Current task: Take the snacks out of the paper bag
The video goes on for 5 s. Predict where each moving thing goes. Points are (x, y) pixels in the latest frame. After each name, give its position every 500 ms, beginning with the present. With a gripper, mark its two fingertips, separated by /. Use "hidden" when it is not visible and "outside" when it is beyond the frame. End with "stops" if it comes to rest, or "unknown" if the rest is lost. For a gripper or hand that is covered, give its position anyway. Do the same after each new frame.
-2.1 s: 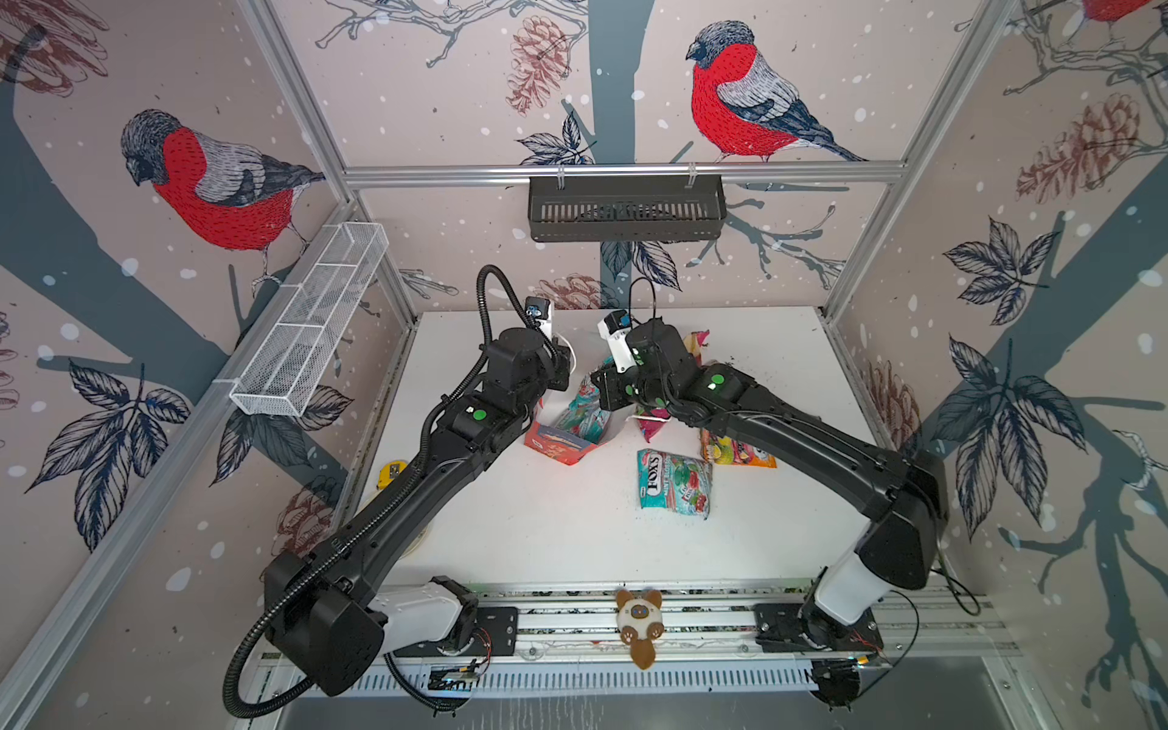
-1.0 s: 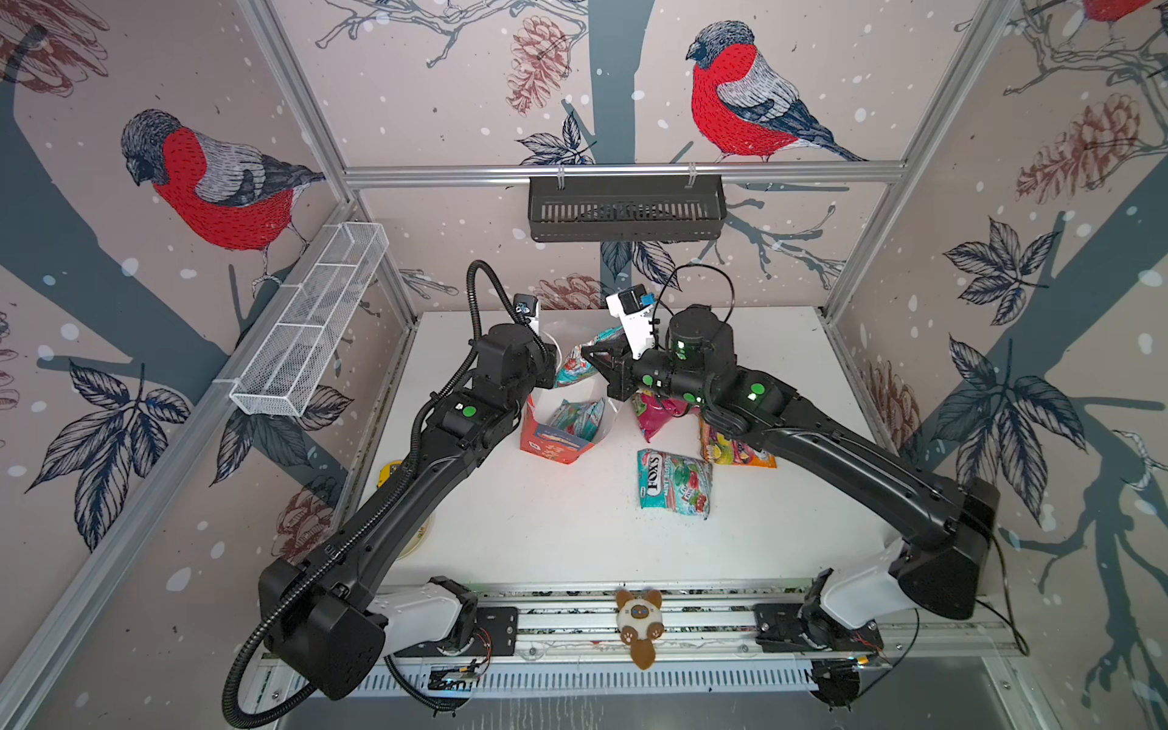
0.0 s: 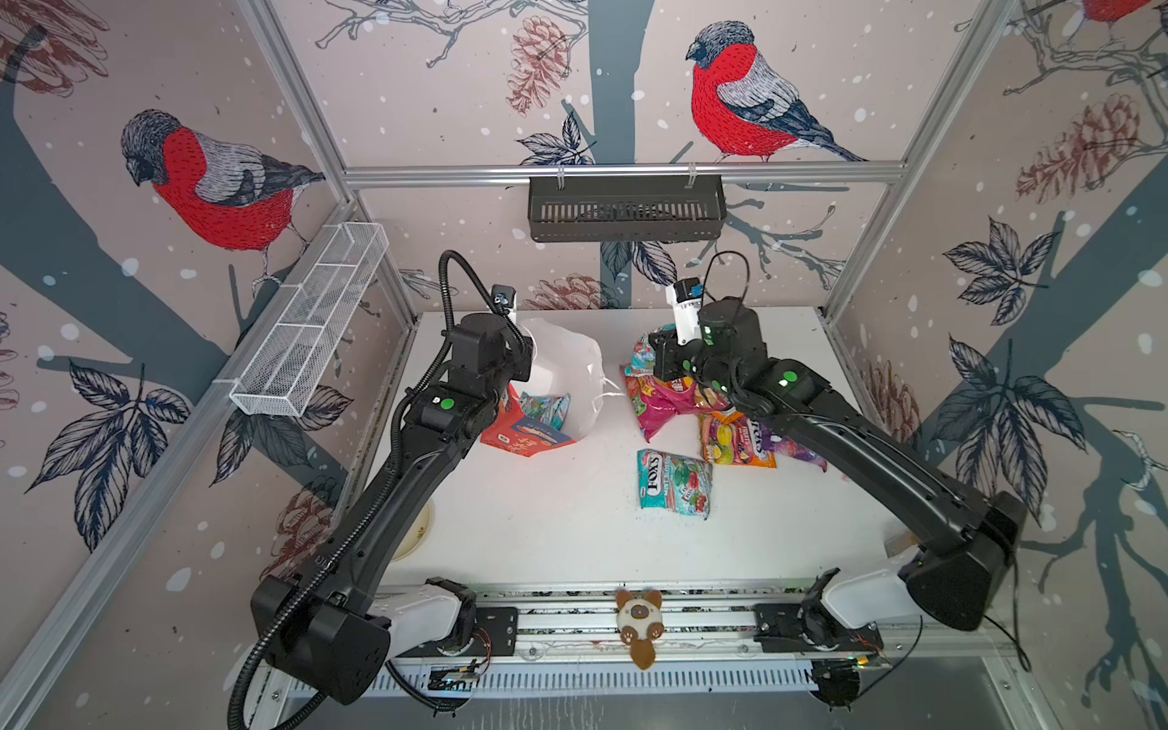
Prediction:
teal Fox's candy packet: (646, 358) (626, 376) hidden (618, 397) (613, 413) hidden hidden hidden (615, 419) stops
right gripper: (648, 339)/(650, 345) (619, 368)/(622, 373) (605, 374)/(609, 378) (609, 392)/(613, 396) (608, 401)/(613, 405) (603, 403)/(608, 406) (594, 399)/(600, 402) (595, 400)/(601, 404) (603, 406)/(609, 409) (601, 403)/(608, 406) (601, 383)/(614, 396)

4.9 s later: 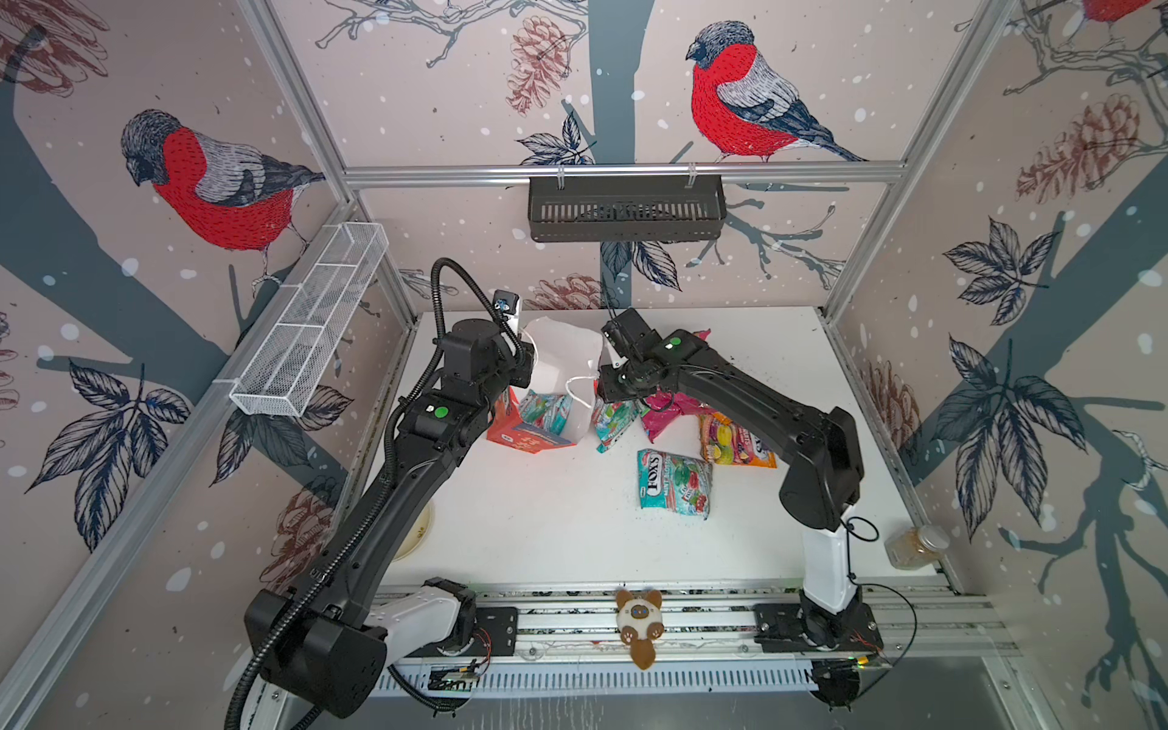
red and white paper bag: (544, 385) (545, 388) (546, 392) (548, 396) (546, 405) (555, 409) (564, 413) (569, 416) (562, 409) (558, 407) (553, 403)
teal Fox's candy packet: (544, 412) (539, 417) (538, 422) (540, 425) (542, 427) (545, 432) (551, 436) (562, 436) (558, 433) hidden hidden
left gripper: (529, 363)/(533, 367) (530, 370)/(534, 374) (533, 376)/(537, 380) (533, 374)/(537, 378) (529, 381)/(533, 385) (546, 386)/(550, 389) (561, 388)/(564, 391) stops
right gripper: (599, 389)/(611, 400) (611, 358)/(626, 379) (579, 350)/(600, 376) (553, 349)/(575, 374) (566, 422)/(579, 443) (565, 422)/(577, 441) (563, 424)/(576, 443) (558, 434)/(571, 453) (553, 418)/(564, 436) (553, 412)/(566, 431) (548, 403)/(560, 423)

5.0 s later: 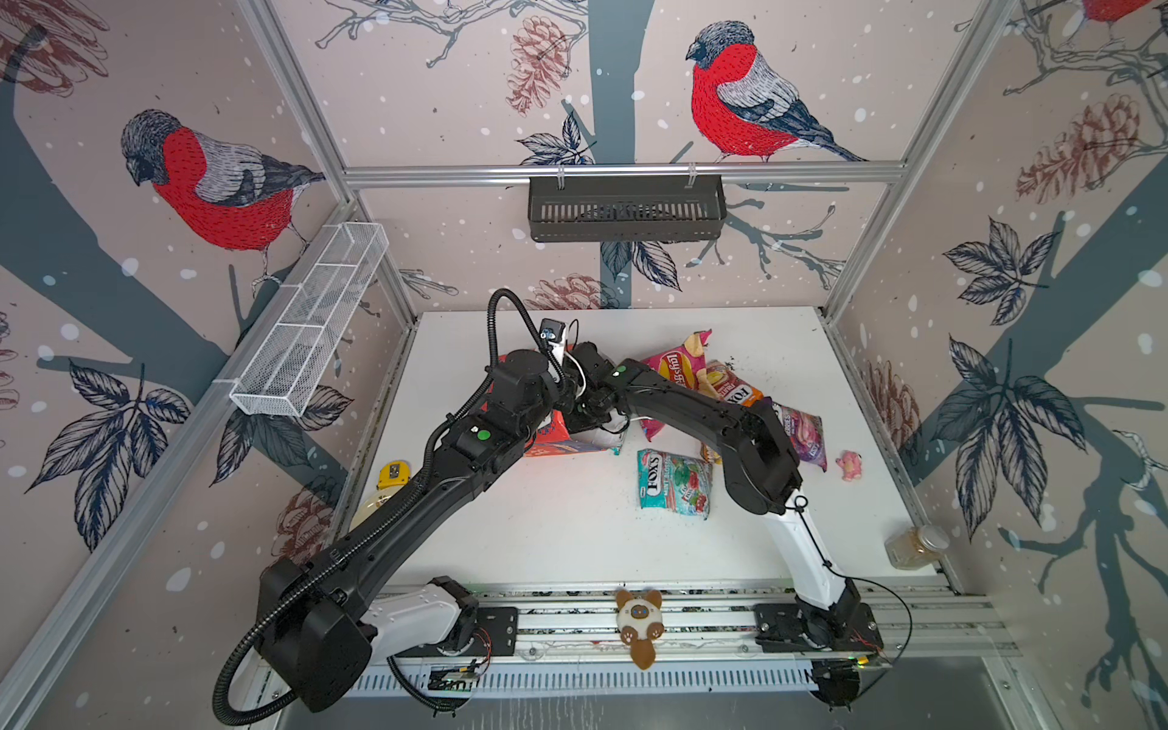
right gripper: (548, 403)/(560, 423) (550, 407)/(563, 426) (553, 411)/(566, 429) (551, 412)/(564, 432) (547, 404)/(560, 425) (544, 401)/(557, 422) (548, 406)/(561, 426) (558, 403)/(571, 423) (564, 389)/(575, 411) (566, 380)/(579, 403) (586, 425)/(600, 454)

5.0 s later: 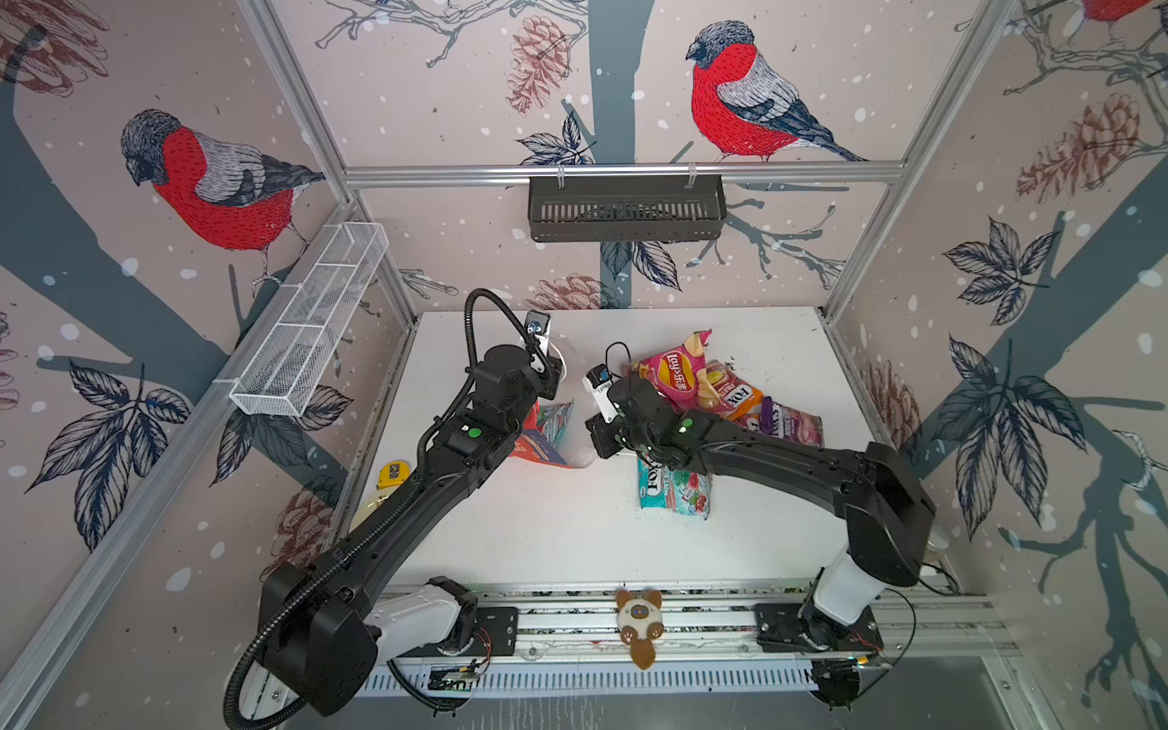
red and white paper bag: (553, 403) (575, 416) (573, 416) (574, 418) (575, 420) (575, 420) (574, 419) (569, 417) (566, 416) (569, 413) (570, 406)
teal Fox's candy packet: (546, 427) (575, 422) (573, 429) (570, 432) (568, 434) (565, 434) (557, 433) hidden hidden hidden (549, 418)
left gripper: (555, 374)/(558, 378) (564, 383)/(568, 387) (568, 389)/(571, 392) (569, 391)/(573, 394) (571, 392)/(575, 396) (574, 394)/(577, 397) (576, 394)/(580, 398) (576, 393)/(579, 397) (574, 390)/(577, 394) (573, 384)/(577, 388) (569, 377)/(572, 381)
right gripper: (586, 425)/(600, 454) (600, 425)/(619, 449) (575, 414)/(595, 434) (565, 424)/(582, 444) (555, 434)/(569, 454) (552, 430)/(567, 448) (548, 425)/(562, 441) (542, 420)/(553, 430) (541, 417)/(548, 423) (547, 420)/(551, 425) (554, 422)/(558, 427)

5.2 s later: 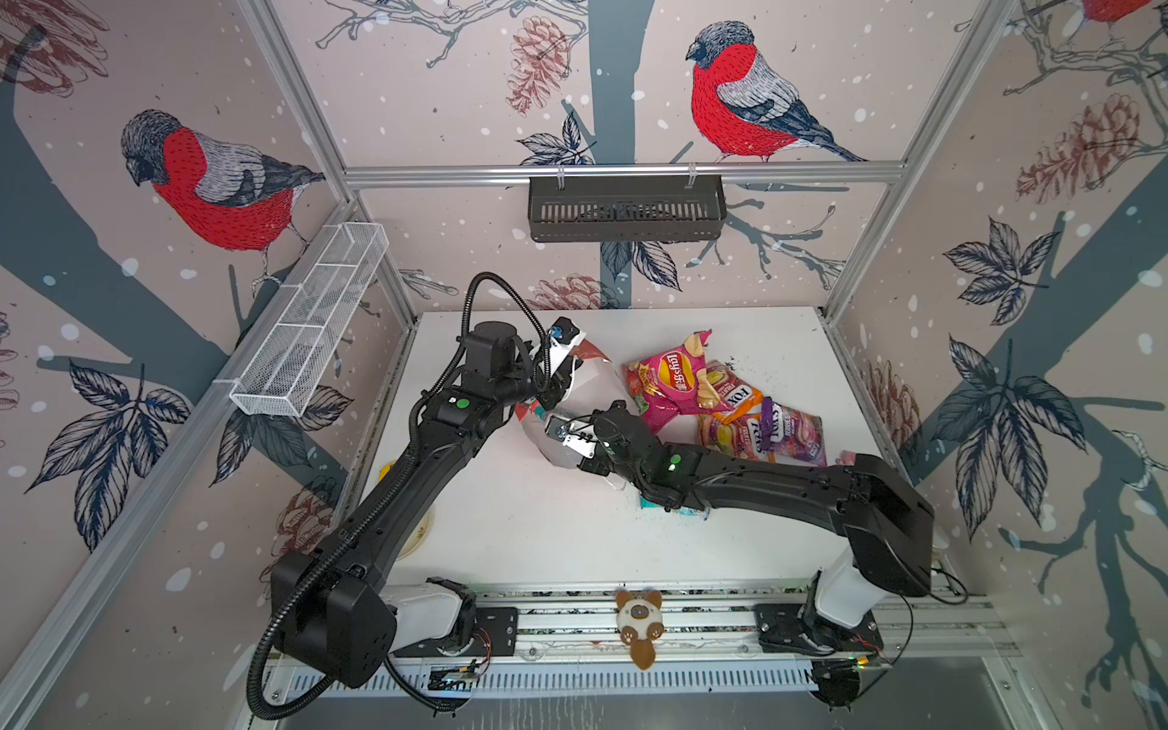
red and white paper bag: (569, 403) (560, 398) (545, 384) (533, 375) (535, 370) (544, 367) (543, 366) (539, 365) (538, 363) (531, 369) (530, 371)
teal Fox's candy packet: (549, 418) (568, 401) (584, 376) (615, 379) (616, 420) (599, 471) hidden hidden (608, 495) stops
left gripper: (566, 374)/(569, 378) (560, 365)/(564, 369) (547, 345)/(550, 349) (525, 332)/(526, 337) (512, 324)/(513, 329) (507, 319)/(509, 325) (505, 327)/(507, 333) stops
right gripper: (557, 422)/(560, 427) (573, 409)/(577, 414) (600, 388)/(604, 391) (636, 390)/(639, 393) (631, 428)/(634, 432) (602, 478)/(606, 484) (585, 494)/(589, 500) (582, 503)/(586, 510) (588, 509)/(593, 518) (586, 476)/(606, 495) (574, 417)/(598, 439)

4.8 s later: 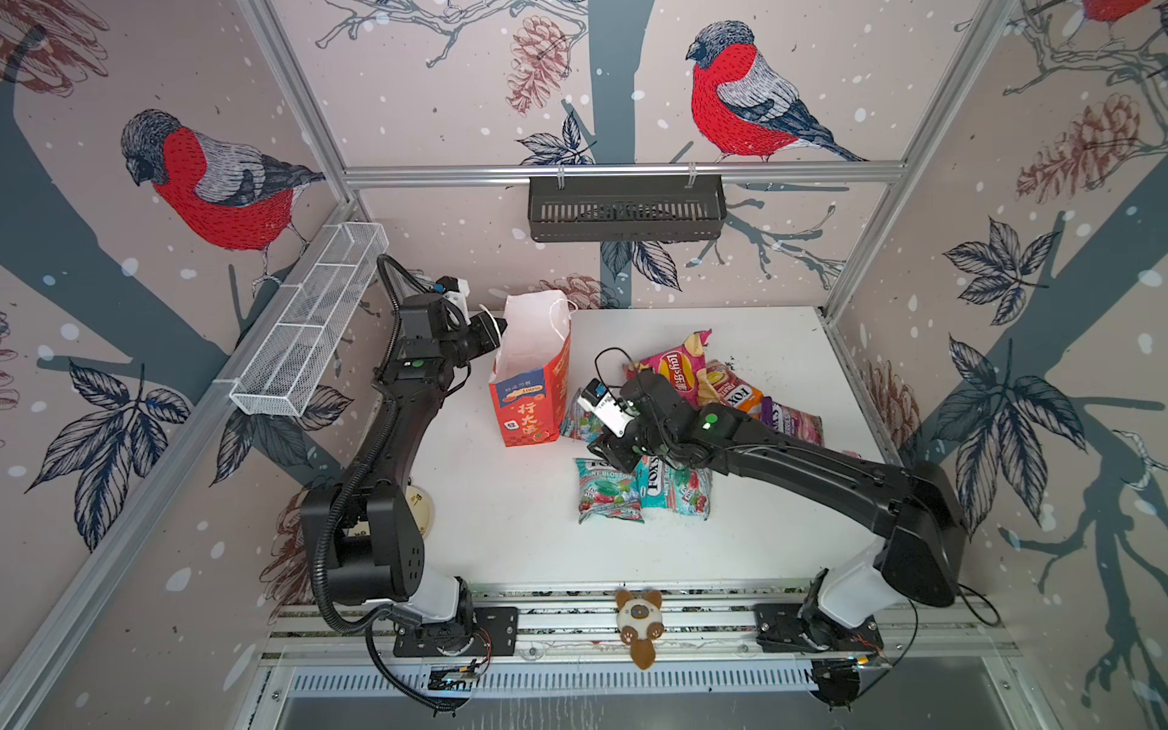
left gripper: (500, 328)/(502, 334) (496, 331)/(497, 336) (493, 333)/(493, 338) (498, 334)/(498, 339) (503, 333)/(503, 338) (505, 333)/(505, 340) (508, 331)/(504, 345) (491, 330)/(484, 345) (462, 328)/(460, 347) (441, 329)/(448, 353) (437, 345)/(449, 376)
right gripper: (588, 445)/(611, 467) (559, 385)/(582, 407) (529, 337)/(552, 357) (505, 331)/(526, 349) (500, 326)/(514, 344) (501, 320)/(513, 335) (509, 316)/(520, 329) (515, 316)/(526, 330) (510, 322)/(529, 340) (560, 308)/(584, 335) (677, 336)/(688, 368)

